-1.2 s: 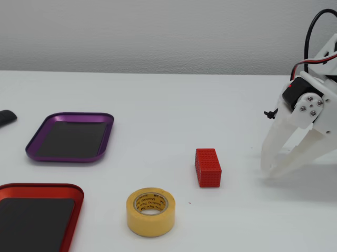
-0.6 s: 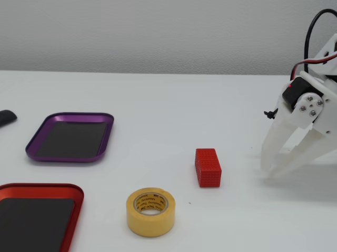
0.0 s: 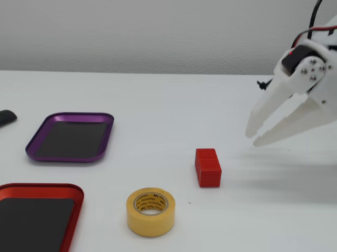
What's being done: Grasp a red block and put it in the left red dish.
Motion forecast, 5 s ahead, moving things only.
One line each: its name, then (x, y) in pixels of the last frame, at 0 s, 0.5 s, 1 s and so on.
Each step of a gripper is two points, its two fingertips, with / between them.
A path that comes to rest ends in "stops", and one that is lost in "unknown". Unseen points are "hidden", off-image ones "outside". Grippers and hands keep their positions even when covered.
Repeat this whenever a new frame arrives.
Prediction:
red block: (208, 167) (208, 167) (208, 167) (208, 167) (211, 167) (214, 140) (193, 103) (129, 139) (48, 203) (38, 223) (28, 237)
white robot gripper: (249, 137)/(254, 145) (208, 140)/(252, 154) (180, 147)/(246, 163) (171, 159)/(234, 172) (180, 169)/(228, 176) (197, 145)/(231, 147) (175, 102)/(215, 115) (109, 134)/(150, 156) (24, 202)/(70, 216) (19, 222)/(60, 234) (23, 228)/(65, 240)

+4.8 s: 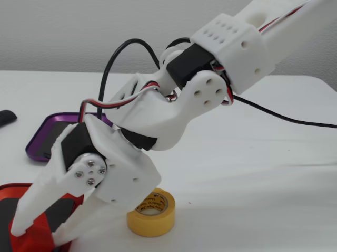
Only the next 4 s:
red block: (32, 235) (26, 239) stops
white robot gripper: (16, 233)/(54, 245) (49, 186)/(100, 201) (128, 91)/(185, 116) (205, 56)/(251, 86) (221, 99)/(260, 124) (238, 142)/(269, 162) (249, 162)/(272, 177) (258, 167)/(272, 177) (265, 171)/(271, 176)

